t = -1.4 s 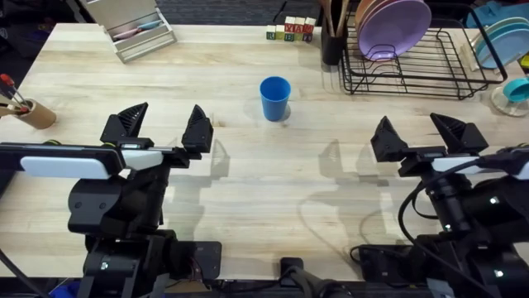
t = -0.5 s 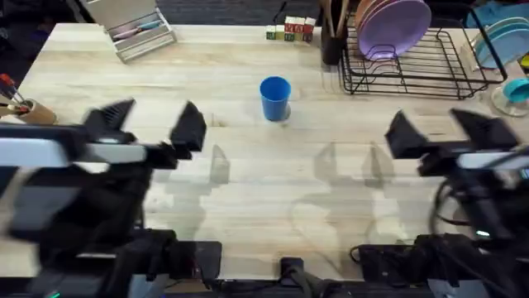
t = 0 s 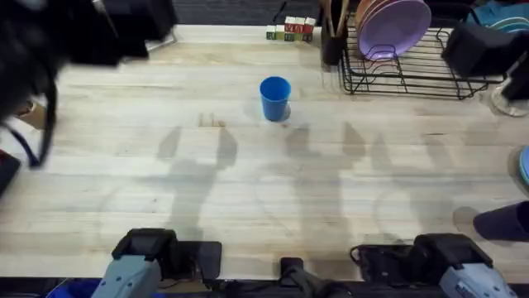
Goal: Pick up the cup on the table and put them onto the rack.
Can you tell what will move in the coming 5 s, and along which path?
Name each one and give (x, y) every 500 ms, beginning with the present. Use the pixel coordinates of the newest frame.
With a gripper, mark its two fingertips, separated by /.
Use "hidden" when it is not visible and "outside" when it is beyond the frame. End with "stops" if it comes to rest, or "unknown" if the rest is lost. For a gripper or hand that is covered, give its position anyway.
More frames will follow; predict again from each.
blue plastic cup: (275, 98) (275, 98) (275, 98) (275, 98) (275, 98) (275, 98) (275, 98) (288, 82) (319, 42) (362, 12) (379, 41)
robot's right gripper: (466, 19)/outside outside (381, 20)/(424, 12) (316, 64)/(350, 52) (300, 78)/(333, 64) (290, 70)/(322, 59) (275, 81)/(304, 70) (273, 88)/(295, 79) (284, 78)/(284, 78) outside (400, 28)/(400, 28)

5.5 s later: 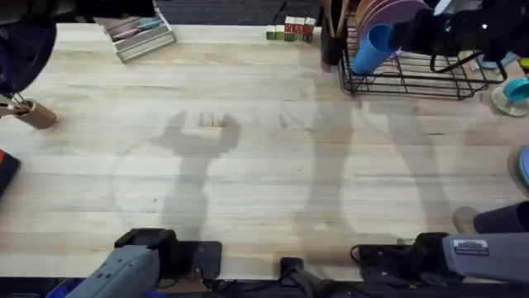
blue plastic cup: (374, 49) (369, 61) (367, 63) stops
robot's right gripper: (394, 37)/(394, 37) (388, 53)/(388, 53) (385, 56)/(385, 56) (382, 56)/(383, 57) (378, 57)/(385, 58) (377, 52)/(387, 54) (379, 49)/(391, 51) (396, 40)/(425, 47) (441, 49)/(497, 60) outside outside

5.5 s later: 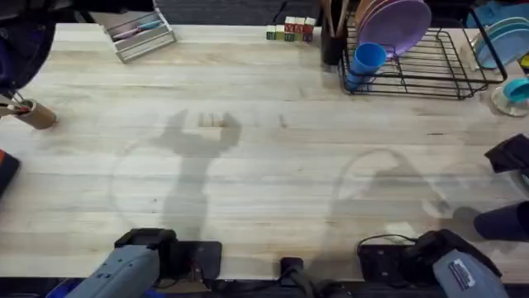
dark purple cup: (511, 222) (511, 222) (518, 202) (526, 183) (488, 57) (438, 13) (392, 29) (385, 32) (380, 41) (376, 48) (372, 50)
robot's right gripper: (509, 167)/outside (488, 172)/outside (497, 192)/(500, 194) outside (496, 37)/(496, 37) outside (390, 21)/(390, 21) (387, 13)/(387, 13) (378, 30)/(378, 30) (369, 45)/(369, 45) (362, 46)/(364, 46)

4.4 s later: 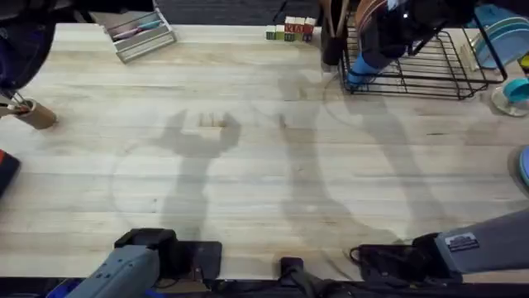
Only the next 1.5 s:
dark purple cup: (377, 48) (373, 50) (367, 54) (366, 55)

